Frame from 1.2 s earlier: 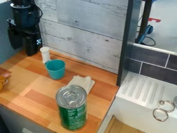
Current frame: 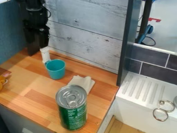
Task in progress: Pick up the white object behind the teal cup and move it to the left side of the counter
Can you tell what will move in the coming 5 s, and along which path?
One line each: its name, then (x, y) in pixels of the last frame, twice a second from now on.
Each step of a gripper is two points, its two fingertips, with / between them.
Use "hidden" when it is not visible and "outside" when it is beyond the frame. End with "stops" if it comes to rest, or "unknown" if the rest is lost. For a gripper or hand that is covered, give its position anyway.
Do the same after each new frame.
white plastic shaker: (46, 56) (46, 56) (46, 56) (45, 55) (44, 51) (45, 39) (34, 43) (22, 52) (19, 60) (14, 66) (11, 65)
black robot gripper: (43, 47)/(30, 42) (45, 51)/(33, 46) (47, 55)/(36, 49) (48, 57)/(38, 52) (46, 56)/(38, 50) (48, 46)/(39, 41) (37, 51)/(27, 46) (25, 59)/(13, 54) (21, 67)/(11, 63) (16, 72)/(7, 68) (13, 71)/(3, 67)

